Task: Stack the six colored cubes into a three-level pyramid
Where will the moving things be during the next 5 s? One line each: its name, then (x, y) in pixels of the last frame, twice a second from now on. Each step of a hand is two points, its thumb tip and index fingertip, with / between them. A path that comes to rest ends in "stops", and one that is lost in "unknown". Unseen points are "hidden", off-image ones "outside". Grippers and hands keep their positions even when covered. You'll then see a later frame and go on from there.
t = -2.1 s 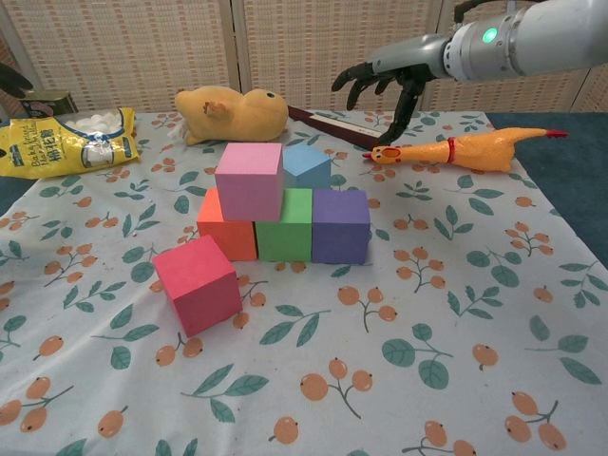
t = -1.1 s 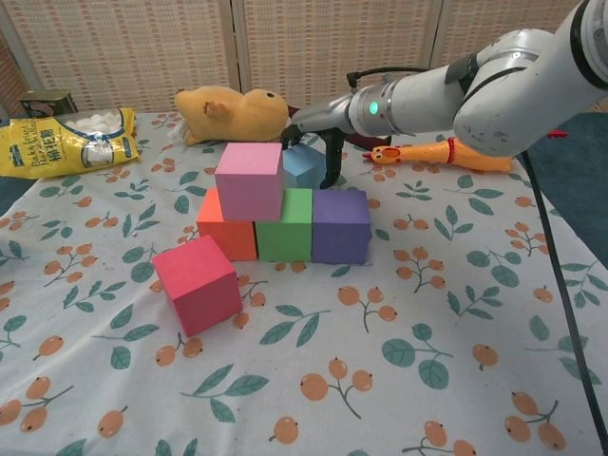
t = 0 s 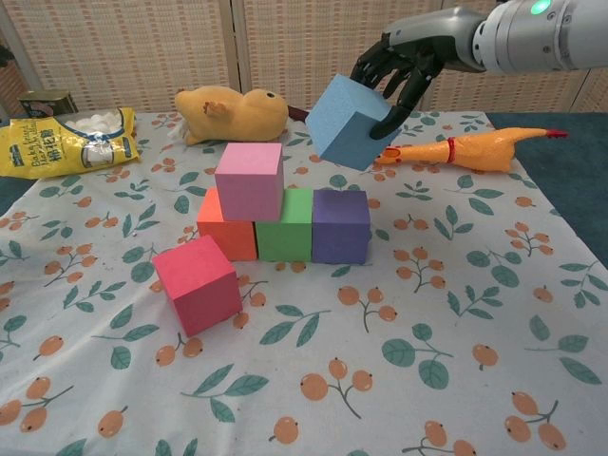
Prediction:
light blue cube: (352, 123) (365, 140) (343, 172) (328, 181) (327, 182) (327, 182) (328, 181) (319, 175) (314, 175) (314, 179) (312, 181)
right robot hand: (372, 135)/(351, 85) (381, 149)/(364, 101) (357, 181)/(339, 133) (347, 187)/(318, 128) (347, 186)/(315, 120) (351, 194)/(323, 142) (350, 195)/(330, 144) (338, 189)/(324, 139) (333, 190)/(321, 139) (333, 193)/(321, 143) (332, 196)/(320, 145)

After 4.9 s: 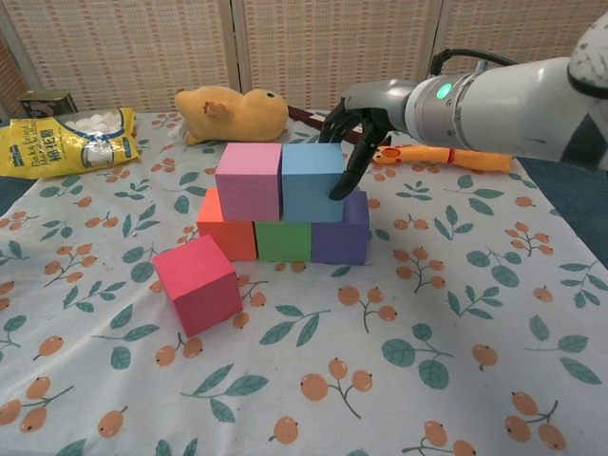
red cube: (199, 284) (199, 284) (199, 284) (199, 284) (199, 284) (199, 284) (199, 284) (199, 284) (199, 284) (195, 286) (157, 222)
left robot hand: outside outside outside outside (18, 225)/(75, 175) (77, 255)/(157, 197) (140, 301)/(237, 259) (164, 302)/(261, 263) (170, 306)/(263, 269) (175, 308)/(234, 285) (140, 246)/(194, 219)
right robot hand: (333, 197)/(320, 145) (330, 196)/(317, 145) (326, 199)/(313, 143) (356, 163)/(339, 88) (454, 106)/(441, 30) (553, 62)/(551, 0) (599, 51)/(603, 0) outside outside outside outside

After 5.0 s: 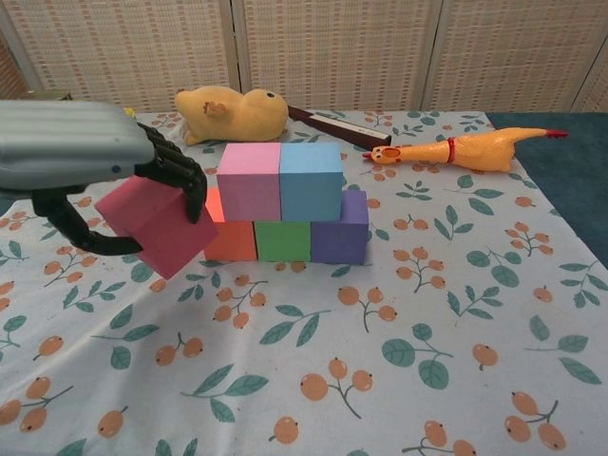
red cube: (157, 222) (166, 110) (231, 90) (258, 101) (264, 114) (268, 119) (271, 124) stops
left robot hand: (140, 246)/(194, 219) (153, 126)/(204, 100) (233, 93)/(278, 70) (266, 106)/(308, 85) (274, 120)/(319, 95) (279, 124)/(329, 92) (278, 127)/(335, 85) (258, 106)/(316, 53) (149, 76)/(178, 14) (62, 55)/(69, 0) (35, 46)/(36, 0)
right robot hand: outside outside outside outside outside outside outside outside (555, 92)/(516, 17) (449, 109)/(431, 27) (312, 135)/(325, 47)

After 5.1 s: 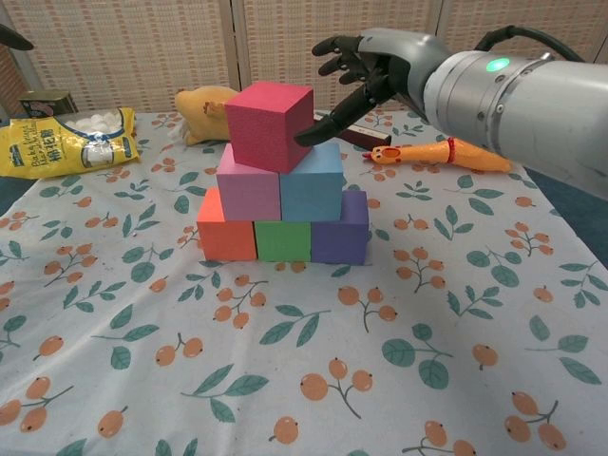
red cube: (271, 125) (271, 125) (273, 117) (270, 93) (276, 97) (273, 111) (276, 122) stops
left robot hand: (32, 47)/(33, 0) (32, 44)/(33, 0) (24, 41)/(24, 0) (21, 34)/(21, 0) (20, 32)/(20, 0) (19, 36)/(19, 0) (25, 38)/(25, 0) (26, 40)/(26, 0) stops
right robot hand: (296, 140)/(313, 52) (277, 143)/(303, 60) (275, 118)/(282, 73) (279, 90)/(273, 48) (290, 97)/(272, 49) (288, 114)/(273, 60) (292, 128)/(276, 69) (288, 131)/(272, 70) (286, 135)/(270, 69) (289, 134)/(274, 67) (291, 136)/(276, 63)

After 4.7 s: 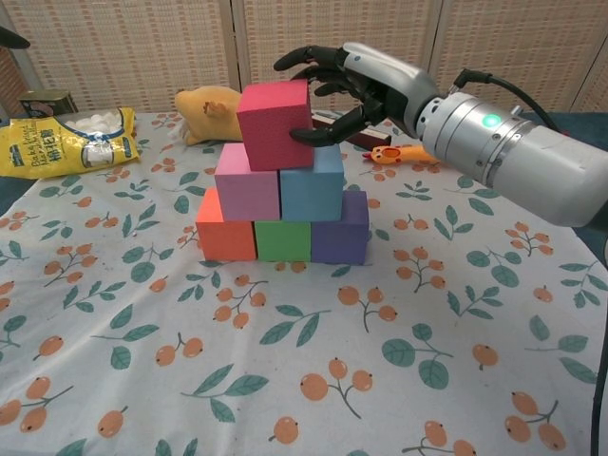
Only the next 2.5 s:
left robot hand: (29, 44)/(29, 0) (27, 42)/(27, 0) (26, 37)/(26, 0) (19, 31)/(19, 0) outside outside
right robot hand: (291, 134)/(275, 66) (292, 140)/(278, 61) (297, 147)/(281, 52) (301, 122)/(277, 30) (479, 57)/(465, 2) outside

